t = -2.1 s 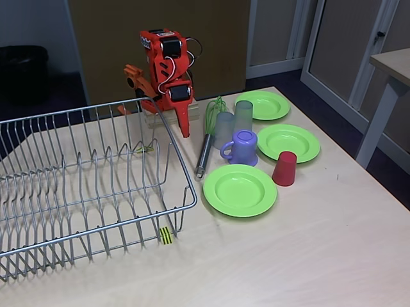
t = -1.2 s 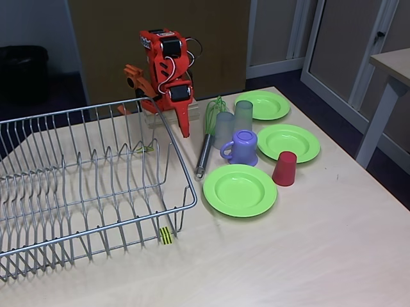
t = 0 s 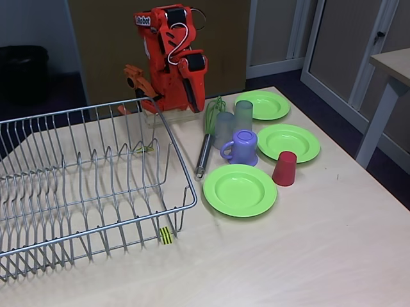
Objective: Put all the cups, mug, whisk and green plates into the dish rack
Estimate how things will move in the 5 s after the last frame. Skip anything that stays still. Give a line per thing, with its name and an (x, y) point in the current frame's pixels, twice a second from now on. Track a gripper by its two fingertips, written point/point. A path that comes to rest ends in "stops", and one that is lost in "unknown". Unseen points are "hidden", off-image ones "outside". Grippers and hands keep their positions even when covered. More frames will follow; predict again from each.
red cup: (284, 169) (284, 169) (284, 169) (284, 168) (284, 167) (287, 163) (283, 152) (206, 147) (139, 179) (72, 212) (52, 237)
gripper: (196, 116)/(196, 116) (229, 120)/(236, 120) (275, 134)/(290, 144) (275, 144)/(289, 162) (280, 152)/(292, 168) (287, 155)/(293, 162) (289, 140)/(298, 143) (191, 133)/(197, 136) (80, 177)/(79, 183) (62, 203)/(60, 210) (56, 204)/(52, 221)

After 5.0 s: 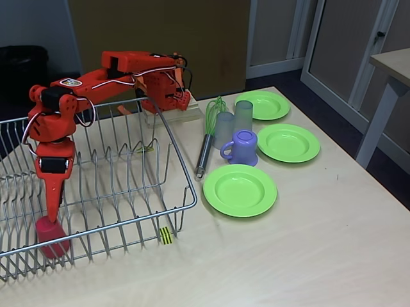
purple mug: (242, 149) (242, 149) (242, 149) (242, 149) (242, 149) (242, 149) (242, 150) (242, 151) (243, 152) (247, 139) (229, 129)
gripper: (56, 204)/(52, 221) (62, 199)/(58, 217) (124, 168)/(128, 182) (202, 131)/(207, 142) (256, 112)/(250, 125) (262, 124)/(255, 138) (251, 129)/(245, 146) (251, 139)/(246, 156) (251, 145)/(249, 156) (255, 129)/(255, 140) (234, 119)/(240, 128)

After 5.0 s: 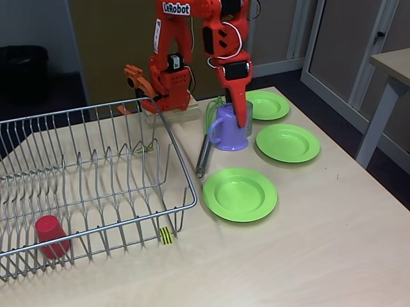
purple mug: (229, 129) (179, 158) (128, 188) (89, 213) (92, 219) stops
gripper: (234, 119)/(240, 128) (142, 144)/(144, 155) (106, 181)/(105, 196) (95, 198)/(93, 214) (91, 196)/(85, 222) (103, 182)/(102, 204) (166, 147)/(170, 162) (208, 114)/(216, 123) (220, 101)/(226, 116) (223, 103)/(223, 120) (227, 115)/(227, 131)

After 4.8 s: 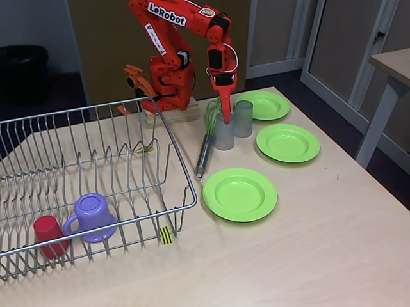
translucent grey cup: (224, 131) (224, 131) (223, 132) (223, 132) (228, 120) (226, 107) (184, 118) (139, 162) (136, 177) (132, 192) (129, 205)
gripper: (226, 110)/(226, 127) (229, 122)/(230, 135) (226, 123)/(227, 137) (226, 125)/(226, 135) (232, 115)/(233, 123) (227, 99)/(231, 106) (182, 112)/(187, 116) (141, 151)/(142, 159) (134, 178)/(134, 190) (132, 188)/(133, 211) (129, 179)/(131, 212)

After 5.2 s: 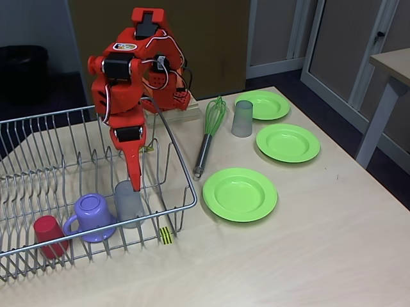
translucent grey cup: (243, 119) (243, 119) (243, 119) (243, 119) (243, 119) (243, 119) (243, 119) (245, 118) (244, 112) (234, 107) (193, 120)
gripper: (132, 166)/(135, 197) (177, 119)/(186, 142) (218, 99)/(229, 120) (241, 83)/(238, 101) (246, 87)/(241, 104) (249, 96)/(244, 114) (249, 105)/(244, 123) (248, 111)/(246, 120) (248, 103)/(247, 111) (241, 98)/(243, 104) (195, 111)/(199, 115)

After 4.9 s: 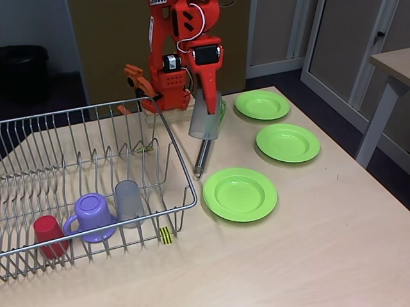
translucent grey cup: (206, 115) (170, 143) (157, 184) (160, 197) (161, 205) (162, 213) stops
gripper: (208, 108)/(212, 113) (163, 133)/(166, 140) (155, 173)/(159, 183) (163, 186)/(167, 198) (162, 196)/(167, 210) (158, 197)/(166, 225) (157, 192)/(165, 219) (159, 170)/(169, 194) (191, 132)/(196, 150) (221, 128)/(219, 136) (214, 134)/(215, 139)

